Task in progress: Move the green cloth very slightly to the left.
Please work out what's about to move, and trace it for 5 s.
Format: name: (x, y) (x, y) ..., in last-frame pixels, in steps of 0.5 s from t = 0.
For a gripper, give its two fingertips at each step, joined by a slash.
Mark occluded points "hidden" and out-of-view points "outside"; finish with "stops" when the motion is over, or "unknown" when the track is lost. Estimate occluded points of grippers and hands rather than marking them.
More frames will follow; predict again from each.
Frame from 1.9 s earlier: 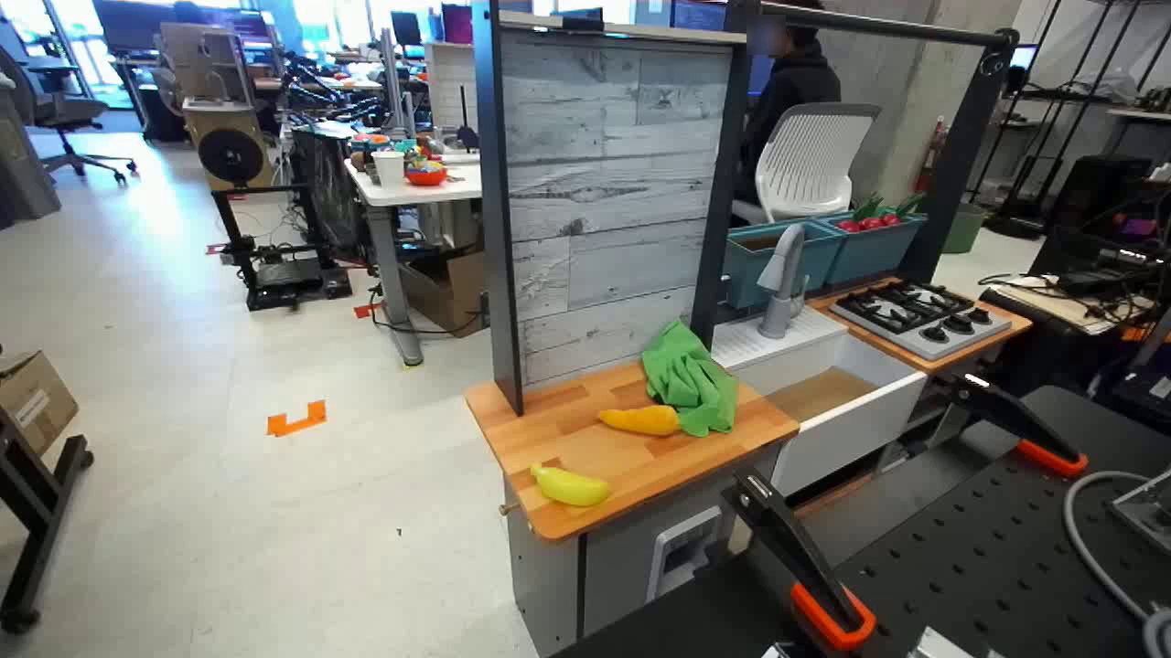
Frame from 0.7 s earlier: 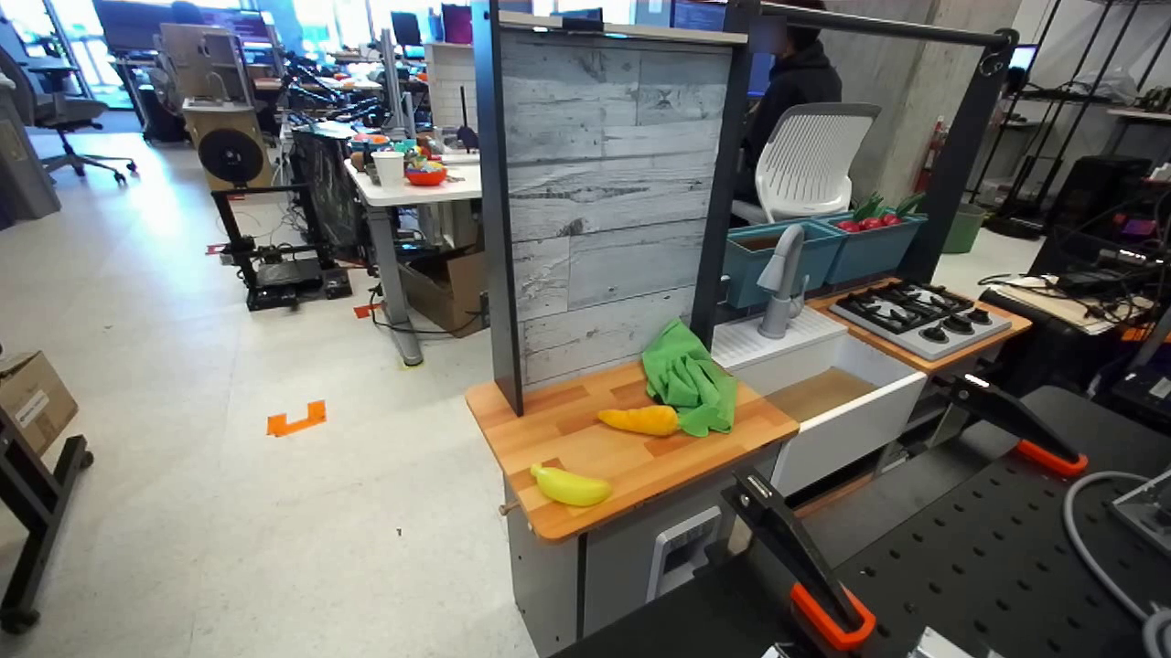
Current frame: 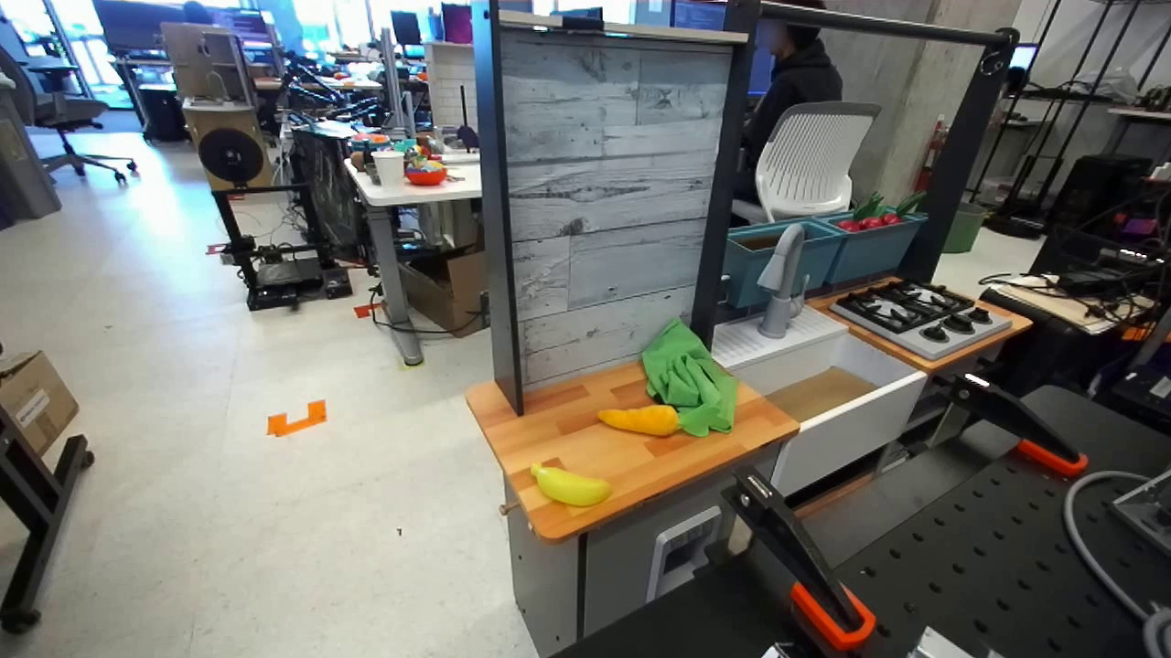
gripper: outside (780, 127)/(706, 114) (785, 198)/(720, 189) (785, 196)/(720, 187) (777, 220)/(714, 214) (785, 276)/(724, 276) (789, 310)/(732, 313) (790, 341)/(736, 348) (778, 363)/(726, 372) (750, 377)/(718, 386) (738, 377)/(733, 378)

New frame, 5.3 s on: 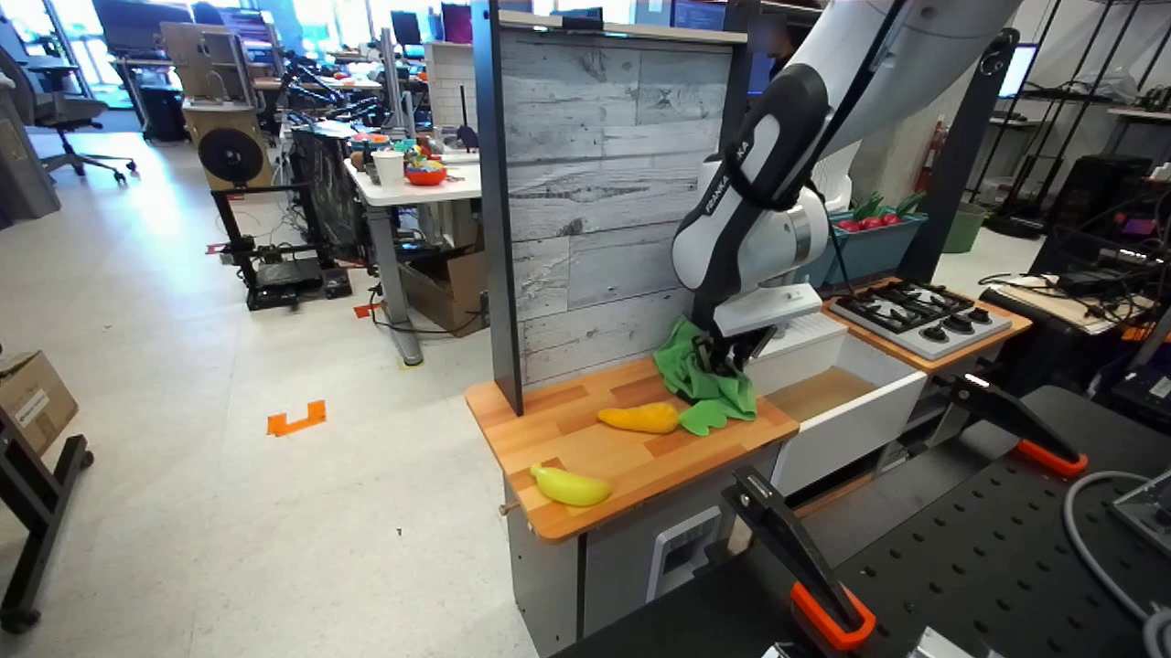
green cloth: (704, 378) (702, 378) (693, 378) (679, 374) (665, 374) (656, 385) stops
gripper: (736, 376)/(732, 378) (732, 371)/(728, 372) (722, 361)/(718, 362) (694, 327)/(689, 328) (672, 336)/(667, 337) (645, 356)/(640, 358) (628, 389)/(624, 390) (635, 389)/(616, 395) (654, 383)/(606, 398) (656, 381)/(603, 396) (663, 348)/(610, 358)

